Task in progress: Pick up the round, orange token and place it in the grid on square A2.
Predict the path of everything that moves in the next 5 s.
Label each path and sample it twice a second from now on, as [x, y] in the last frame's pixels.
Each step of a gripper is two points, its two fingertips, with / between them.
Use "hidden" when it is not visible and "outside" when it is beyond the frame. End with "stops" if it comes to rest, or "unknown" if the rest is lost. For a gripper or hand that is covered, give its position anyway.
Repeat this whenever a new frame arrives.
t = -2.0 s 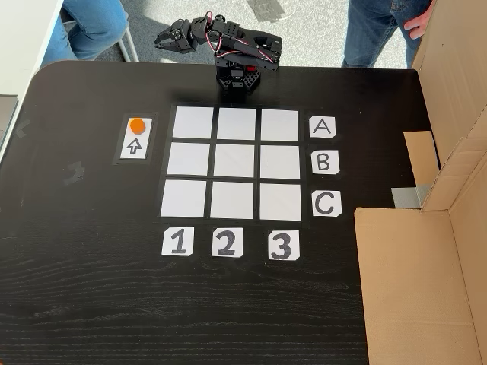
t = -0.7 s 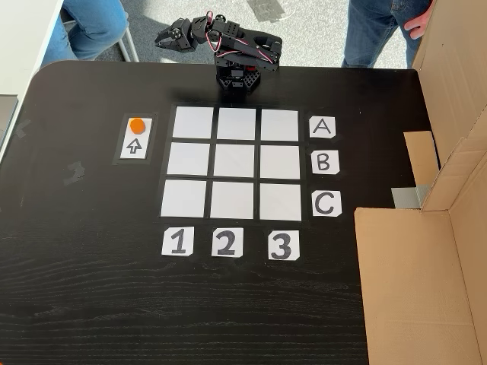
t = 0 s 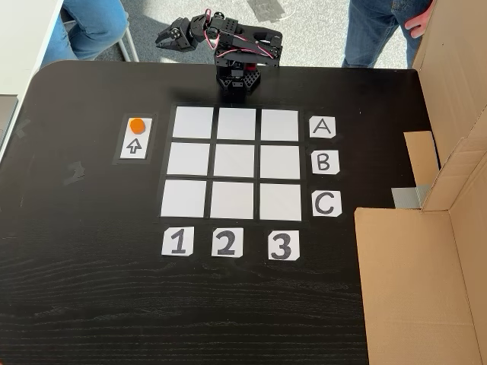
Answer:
gripper: [156, 44]/[156, 43] [139, 38]/[129, 30] [129, 37]/[110, 26] [131, 55]/[106, 48] [135, 75]/[109, 74] [142, 94]/[117, 98] [144, 104]/[119, 111] [146, 113]/[123, 121] [149, 119]/[126, 129] [149, 122]/[126, 132] [150, 124]/[141, 127]

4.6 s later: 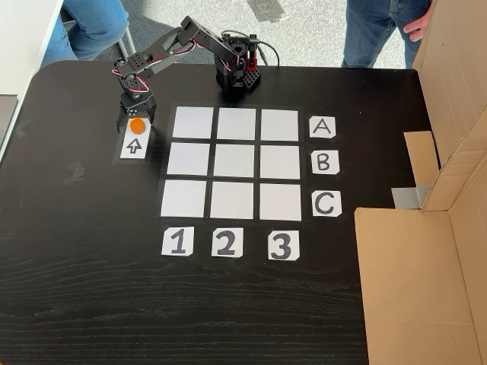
round orange token: [137, 126] [132, 118] [127, 109] [129, 95] [144, 89] [168, 96] [204, 106] [226, 109] [230, 112] stops
gripper: [149, 123]/[127, 132] [149, 124]/[141, 127] [136, 112]/[127, 115] [132, 94]/[125, 97] [146, 87]/[143, 92] [167, 94]/[168, 100] [206, 109]/[213, 113] [224, 109]/[232, 113] [227, 112]/[235, 115] [228, 115]/[236, 118] [225, 115]/[243, 123]

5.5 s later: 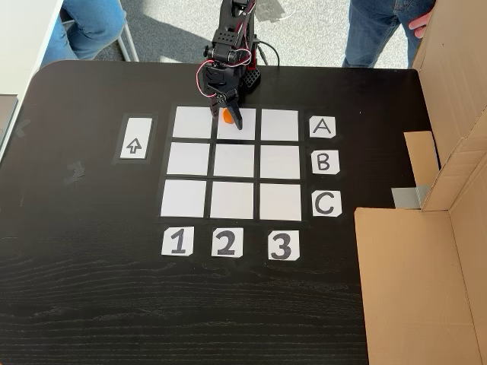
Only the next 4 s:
gripper: [218, 120]/[236, 130] [179, 106]/[187, 108] [127, 38]/[125, 25] [126, 8]/[126, 8] [144, 29]/[144, 29] [149, 39]/[149, 39] [153, 44]/[153, 43] stops

